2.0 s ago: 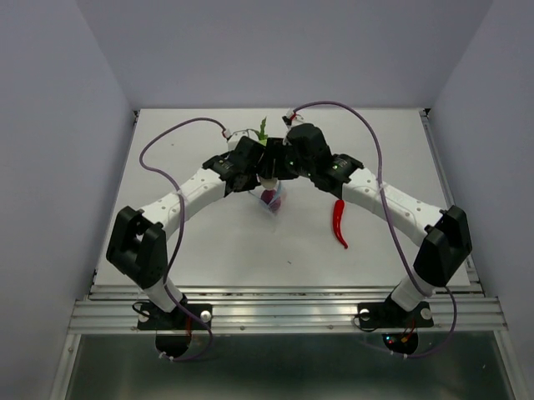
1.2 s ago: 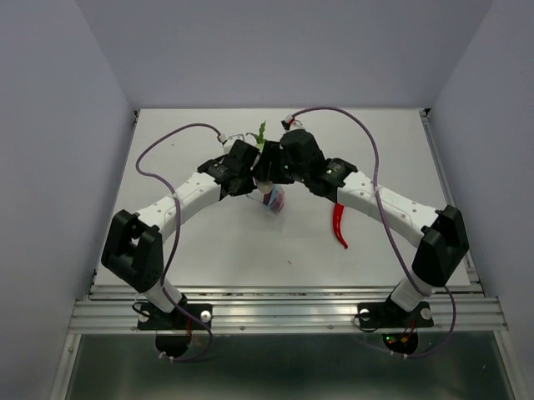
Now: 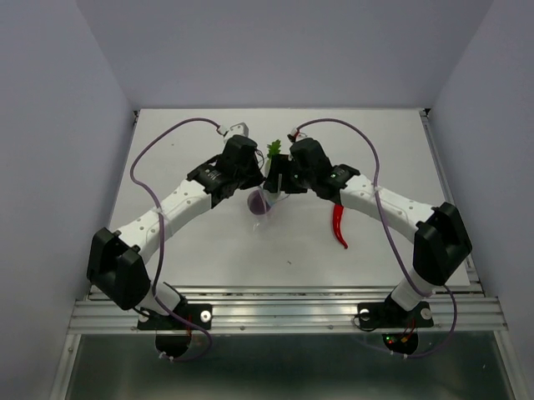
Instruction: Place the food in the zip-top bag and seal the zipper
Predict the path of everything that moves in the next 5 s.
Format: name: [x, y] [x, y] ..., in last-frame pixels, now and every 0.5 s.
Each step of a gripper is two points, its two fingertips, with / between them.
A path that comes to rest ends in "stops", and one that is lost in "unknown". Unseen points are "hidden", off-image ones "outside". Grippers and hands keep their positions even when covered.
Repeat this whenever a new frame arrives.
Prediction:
clear zip-top bag: [266, 196] [270, 194] [270, 202] [269, 208] [266, 210] [268, 199] [271, 193] [275, 196] stops
white radish with green leaves: [273, 173] [276, 172] [270, 177] [271, 191] [271, 206] [272, 195] [274, 187] [277, 191] stops
purple onion: [259, 202] [262, 201] [262, 210] [258, 216] [252, 217] [253, 205] [257, 200] [262, 202] stops
robot's left gripper: [262, 176]/[262, 176] [264, 175]/[264, 175] [266, 180]/[266, 180] [263, 188]/[263, 188] [266, 184]/[266, 184] [268, 185]/[268, 185] [265, 195]/[265, 195] [267, 187]/[267, 187] stops
robot's right gripper: [265, 185]/[283, 185] [269, 180]/[288, 180] [265, 170]/[278, 170] [265, 191]/[277, 190] [265, 206]/[276, 204] [266, 188]/[278, 190] [270, 181]/[282, 184] [271, 183]/[293, 185] [326, 205]/[351, 213] [337, 216]/[352, 220] [336, 211]/[343, 213]

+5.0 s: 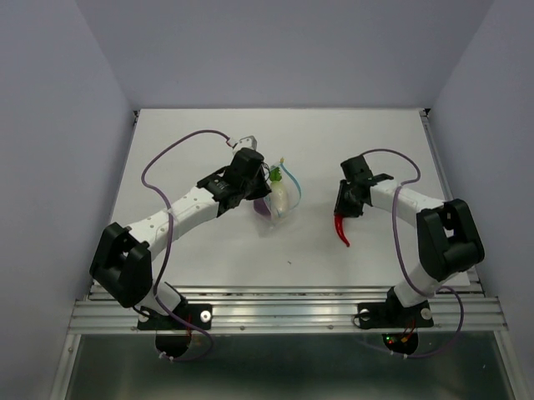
clear zip-top bag: [277, 195] [277, 196] [277, 197] [277, 199] [274, 206] [275, 216] [275, 217] [275, 214] [283, 204] [288, 201] [289, 199]
white radish with green leaves: [279, 193] [279, 193] [279, 194] [278, 196] [276, 208] [278, 219] [281, 223] [282, 217] [293, 203] [296, 197] [295, 195]
purple onion: [264, 204] [264, 205] [264, 205] [265, 206] [261, 208] [263, 217] [267, 218] [264, 213] [274, 202] [280, 202] hidden
red chili pepper: [340, 221] [315, 175] [277, 172] [281, 181] [279, 200] [281, 212] [277, 217] [276, 212] [284, 198] stops
robot's left gripper: [269, 188]/[269, 188] [269, 188]/[269, 188] [271, 188]/[271, 188] [270, 187]/[270, 187] [269, 188]/[269, 188] [267, 190]/[267, 190] [268, 191]/[268, 191] [266, 188]/[266, 188] [275, 191]/[275, 191] [282, 200]/[282, 200] [276, 191]/[276, 191]
robot's right gripper: [338, 213]/[344, 215] [310, 171]/[315, 172] [273, 167]/[278, 167] [276, 178]/[281, 178] [273, 197]/[279, 197] [276, 211]/[281, 210] [273, 220]/[278, 218] [272, 210]/[278, 209] [283, 189]/[289, 191] [288, 175]/[294, 178] [273, 175]/[297, 180]

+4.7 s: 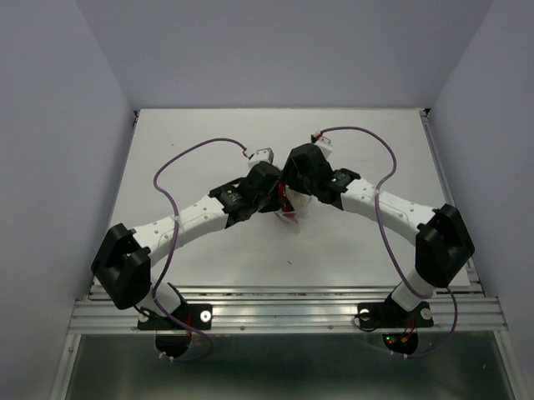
clear zip-top bag: [290, 200] [287, 198] [284, 196] [282, 194] [279, 192] [276, 190] [273, 188] [270, 186] [267, 184] stops
white radish with green leaves: [297, 195] [294, 195] [290, 194] [287, 194] [283, 193] [280, 193] [277, 193] [273, 192] stops
red chili pepper: [285, 198] [284, 196] [282, 194] [280, 191] [278, 189] [276, 187] [274, 184] [272, 182] [271, 180] stops
robot's left gripper: [281, 200]/[281, 200] [273, 183]/[273, 183] [266, 174]/[266, 174] [266, 176]/[266, 176] [264, 178]/[264, 178] [264, 180]/[264, 180] [263, 179]/[263, 179] [260, 176]/[260, 176] [257, 179]/[258, 180] [257, 154]/[276, 172] [270, 150]/[288, 171]
robot's right gripper: [281, 175]/[296, 181] [276, 165]/[299, 167] [306, 146]/[320, 126] [305, 184]/[309, 161] [299, 189]/[297, 166] [292, 186]/[289, 166] [285, 187]/[282, 173] [284, 185]/[283, 177] [284, 181]/[284, 181] [290, 173]/[290, 173] [296, 169]/[296, 169]

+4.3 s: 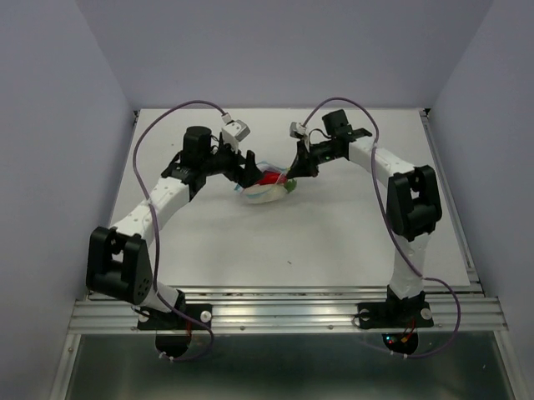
clear zip-top bag: [265, 183] [267, 182] [269, 181] [271, 180] [273, 179] [275, 178] [280, 174] [285, 170] [292, 166] [299, 161] [298, 161]
white radish with green leaves: [268, 192] [270, 191] [272, 189] [275, 188] [277, 187] [279, 186] [282, 183] [284, 179] [290, 175] [298, 171] [298, 171]
red chili pepper: [270, 178] [271, 177] [272, 177] [273, 176] [275, 175] [276, 174] [279, 171] [283, 168] [289, 163] [296, 157] [296, 157]
robot's left gripper: [248, 162]/[265, 175] [268, 154]/[287, 174] [277, 142]/[294, 165] [286, 150]/[301, 170] [289, 152]/[300, 168] [298, 160]/[300, 163] [295, 157]/[296, 159] [289, 154]/[290, 155] [287, 154]/[290, 157] [279, 146]/[294, 165] [291, 134]/[305, 156]
robot's right gripper: [286, 176]/[286, 176] [294, 167]/[294, 167] [297, 168]/[297, 168] [296, 169]/[296, 169] [296, 169]/[296, 169] [294, 170]/[294, 170] [294, 163]/[294, 163] [297, 159]/[297, 159] [299, 159]/[299, 159] [311, 153]/[311, 153] [309, 153]/[309, 153]

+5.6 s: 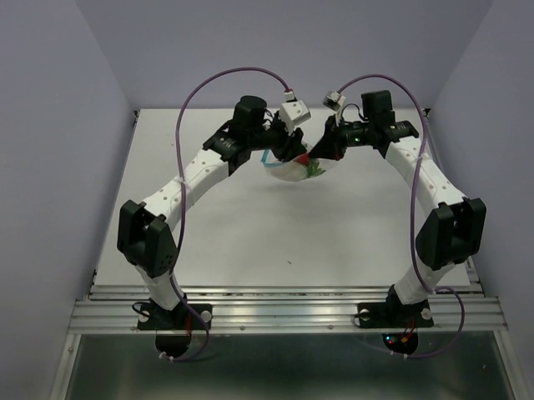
clear zip-top bag: [295, 163] [294, 170] [292, 176] [291, 181] [287, 185] [284, 187] [288, 182] [289, 182] [289, 182] [292, 181] [294, 179]
white radish with green leaves: [296, 172] [296, 177] [296, 183] [292, 187] [289, 191] [286, 193] [288, 190] [289, 190] [290, 190] [293, 187] [295, 184]
red chili pepper: [295, 158] [295, 164] [296, 170] [295, 173] [290, 177] [287, 179] [289, 176] [289, 176] [290, 176] [292, 174] [294, 172]
robot's left gripper: [301, 140]/[308, 150] [305, 146]/[305, 146] [306, 150]/[306, 150] [306, 153]/[306, 154] [306, 157]/[307, 158] [306, 159]/[306, 159] [306, 159]/[307, 160] [303, 150]/[311, 167] [307, 155]/[308, 158] stops
robot's right gripper: [308, 154]/[308, 154] [307, 155]/[307, 155] [306, 158]/[309, 150] [304, 157]/[304, 155] [304, 164]/[305, 158] [302, 168]/[302, 160] [300, 166]/[300, 166] stops

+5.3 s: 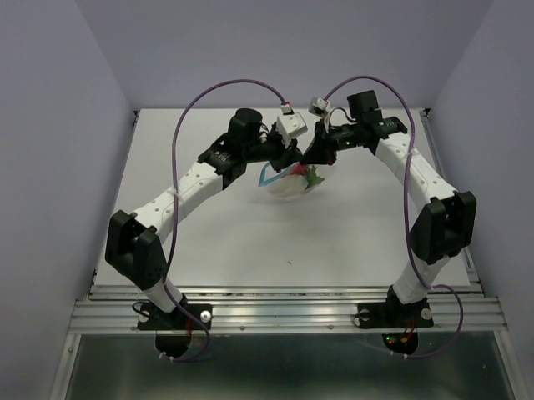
clear zip-top bag: [293, 178] [292, 178] [291, 178] [291, 178] [294, 177] [298, 178] [283, 191] [280, 195] [279, 195] [275, 195] [275, 196]
white radish with green leaves: [293, 183] [291, 184] [290, 185] [290, 184] [294, 183] [297, 184] [283, 196] [280, 201] [279, 202] [276, 202] [275, 203]
red chili pepper: [293, 170] [293, 170] [293, 171] [293, 170] [295, 170] [298, 171] [287, 182] [285, 186] [285, 187] [280, 188] [279, 189]
robot's left gripper: [302, 154]/[303, 156] [298, 149]/[306, 164] [302, 151]/[305, 159] [303, 151]/[305, 155] [302, 154]/[303, 156] [296, 157]/[297, 159] [296, 168]/[297, 169] [298, 173]/[299, 175] [298, 174]/[298, 176] [295, 175]/[295, 177] [293, 176]/[294, 178]
robot's right gripper: [299, 161]/[299, 161] [300, 160]/[300, 160] [300, 161]/[300, 161] [300, 161]/[300, 161] [301, 160]/[301, 160] [303, 159]/[304, 155] [303, 161]/[304, 156] [298, 171]/[298, 166] [295, 173]/[295, 169] stops

